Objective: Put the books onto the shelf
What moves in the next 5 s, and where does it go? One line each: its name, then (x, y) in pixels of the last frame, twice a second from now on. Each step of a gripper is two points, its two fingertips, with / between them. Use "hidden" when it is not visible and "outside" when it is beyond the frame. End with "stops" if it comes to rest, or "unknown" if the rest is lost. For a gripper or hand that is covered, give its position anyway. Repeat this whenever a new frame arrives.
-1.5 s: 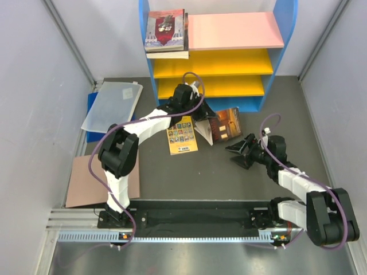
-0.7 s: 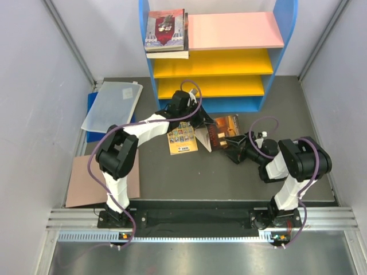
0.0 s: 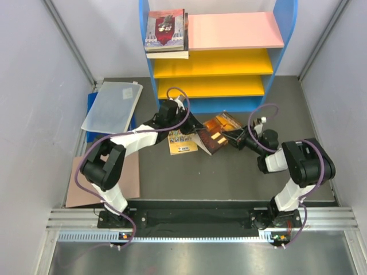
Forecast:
dark brown paperback book: (218, 133) (218, 131) (217, 129) (216, 127) (216, 126) (216, 123) (214, 116) (213, 98) (219, 84) (223, 79) (228, 79)
robot's left gripper: (205, 129)/(206, 129) (194, 144)/(206, 141) (187, 132)/(198, 136) (194, 141)/(202, 145) (204, 144)/(208, 149) (210, 148)/(211, 148) (207, 140)/(208, 141) (210, 122)/(211, 122) (221, 104)/(221, 103) (224, 102)/(224, 102) (228, 107)/(229, 106)
robot's right gripper: (222, 132)/(222, 133) (221, 111)/(221, 111) (220, 125)/(220, 125) (220, 126)/(220, 126) (219, 126)/(219, 126) (219, 124)/(219, 124) (218, 121)/(219, 119) (221, 127)/(225, 122) (224, 140)/(229, 135) (226, 140)/(232, 135) (227, 138)/(233, 133)

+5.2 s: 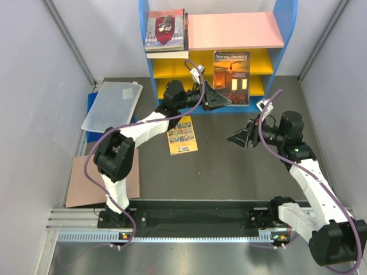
dark brown paperback book: (232, 78) (239, 74) (243, 72) (235, 69) (229, 66) (227, 64) (226, 65) (225, 64) (224, 64) (223, 61) (222, 60)
robot's left gripper: (231, 102)/(231, 101) (237, 96)/(237, 95) (239, 93)/(239, 92) (233, 89)/(233, 88) (233, 86)/(233, 84) (230, 83)/(231, 78) (227, 83)/(229, 74) (226, 83)/(229, 73) (225, 83)/(228, 73) (224, 83)/(227, 72) (218, 87)/(221, 75)
robot's right gripper: (228, 137)/(235, 133) (229, 137)/(236, 132) (230, 137)/(237, 132) (230, 137)/(237, 133) (230, 138)/(237, 134) (238, 128)/(246, 126) (247, 101)/(247, 101) (233, 91)/(233, 91) (223, 86)/(223, 86) (220, 84)/(220, 84) (217, 83)/(217, 83)

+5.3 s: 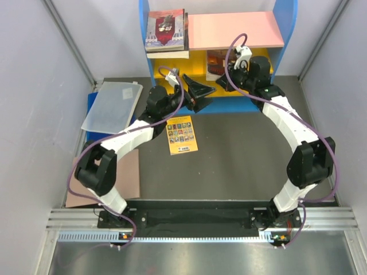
yellow paperback book: (182, 135) (182, 135) (182, 135) (182, 135) (182, 135) (183, 134) (185, 133) (188, 135) (193, 129) (198, 121) (202, 123)
robot's left gripper: (213, 100)/(216, 89) (195, 126)/(204, 119) (172, 141)/(187, 135) (158, 149)/(173, 142) (165, 150)/(178, 142) (171, 142)/(181, 135) (177, 136)/(182, 132) (182, 139)/(182, 139) (187, 138)/(187, 138) (192, 127)/(192, 127) (198, 129)/(198, 129)
robot's right gripper: (216, 81)/(216, 81) (212, 90)/(212, 90) (204, 120)/(204, 120) (189, 139)/(189, 139) (186, 142)/(186, 142) (188, 142)/(188, 142) (188, 142)/(188, 142) (191, 144)/(191, 144) (207, 140)/(219, 140) (204, 139)/(214, 141) (211, 132)/(211, 132)

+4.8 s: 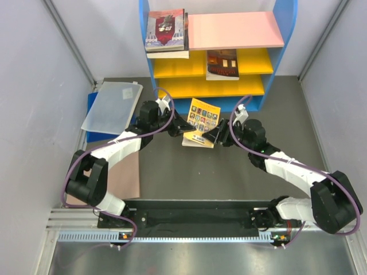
yellow paperback book: (202, 123) (202, 122) (200, 119) (199, 117) (200, 113) (206, 102) (219, 79) (224, 89) (227, 86) (231, 76) (229, 70)
robot's left gripper: (196, 129)/(196, 129) (195, 138)/(198, 136) (184, 147)/(194, 143) (188, 134)/(194, 133) (197, 134)/(199, 133) (199, 128)/(199, 128) (211, 97)/(211, 97) (214, 110)/(214, 110) (216, 105)/(216, 105) (222, 94)/(222, 94) (221, 87)/(221, 87)
robot's right gripper: (204, 134)/(213, 135) (212, 131)/(212, 131) (212, 125)/(212, 125) (211, 124)/(211, 124) (211, 121)/(211, 121) (216, 117)/(216, 117) (218, 116)/(224, 115) (222, 117)/(229, 116) (226, 120)/(235, 118) (229, 120)/(238, 118) (229, 109)/(236, 107)

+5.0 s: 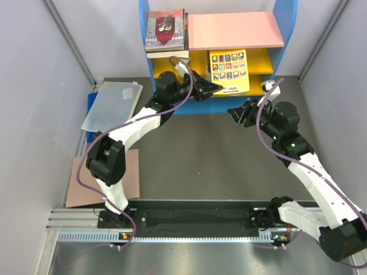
yellow paperback book: (229, 70) (224, 64) (224, 66) (224, 66) (224, 65) (223, 64) (223, 63) (224, 62) (225, 61) stops
robot's left gripper: (221, 87)/(221, 87) (217, 80)/(217, 80) (215, 84)/(217, 77) (215, 84)/(218, 77) (213, 83)/(217, 76) (208, 91)/(211, 84) (203, 101)/(206, 94) (201, 103)/(205, 97) (201, 104)/(205, 98) stops
robot's right gripper: (229, 109)/(236, 107) (227, 99)/(227, 99) (223, 94)/(223, 94) (220, 89)/(220, 89) (218, 87)/(218, 87) (217, 87)/(217, 87) (223, 92)/(223, 92) (236, 89)/(236, 89) (234, 86)/(234, 86) (224, 86)/(224, 86) (220, 84)/(220, 84)

